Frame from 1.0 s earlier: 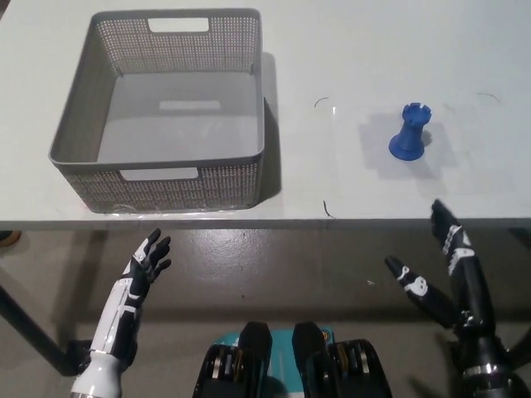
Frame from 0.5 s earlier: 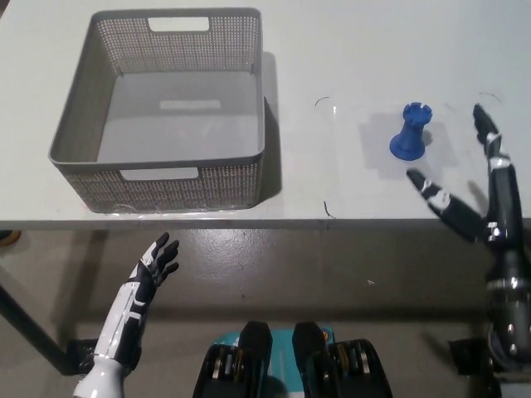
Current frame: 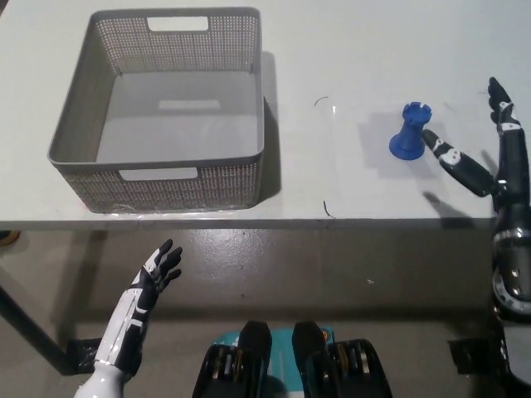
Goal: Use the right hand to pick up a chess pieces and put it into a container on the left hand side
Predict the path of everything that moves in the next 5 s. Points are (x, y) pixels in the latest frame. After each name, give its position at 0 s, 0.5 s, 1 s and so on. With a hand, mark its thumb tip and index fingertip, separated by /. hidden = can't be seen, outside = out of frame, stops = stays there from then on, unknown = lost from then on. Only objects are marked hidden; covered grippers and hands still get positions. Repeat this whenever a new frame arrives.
blue rook chess piece: (411, 133) (411, 133) (411, 133) (411, 133) (412, 133) (422, 137) (419, 128) (391, 37) (280, 5) (164, 29) (169, 74)
left robot hand: (144, 269)/(171, 240) (146, 274)/(174, 246) (145, 287)/(172, 259) (148, 292)/(176, 265) (151, 295)/(180, 268) (152, 294)/(181, 267) (151, 288)/(180, 260) (151, 288)/(180, 260) (153, 289)/(182, 262) (157, 287)/(187, 260) (164, 278)/(194, 252)
right robot hand: (425, 133)/(492, 79) (396, 122)/(454, 85) (383, 131)/(438, 98) (380, 124)/(432, 98) (385, 116)/(429, 96) (405, 122)/(408, 106) (402, 111)/(410, 87) (371, 22)/(386, 17) (262, 1)/(274, 0) (135, 13)/(136, 2) (140, 60)/(141, 15)

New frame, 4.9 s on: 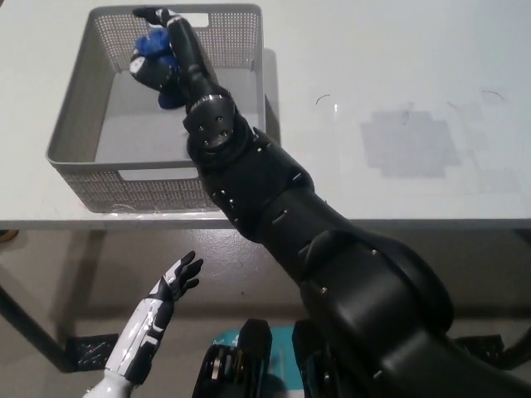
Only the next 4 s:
blue rook chess piece: (164, 70) (187, 90) (158, 149) stops
left robot hand: (163, 279)/(193, 253) (168, 274)/(199, 248) (172, 270)/(202, 246) (172, 274)/(202, 250) (172, 287)/(202, 263) (167, 305)/(196, 282) (150, 316)/(177, 292) (121, 314)/(146, 286) (104, 313)/(128, 284)
right robot hand: (135, 56)/(134, 12) (158, 72)/(169, 25) (141, 83)/(175, 16) outside (328, 115)/(381, 23) (378, 258)/(434, 173) (405, 376)/(462, 301) (405, 378)/(460, 307) (407, 373)/(457, 306)

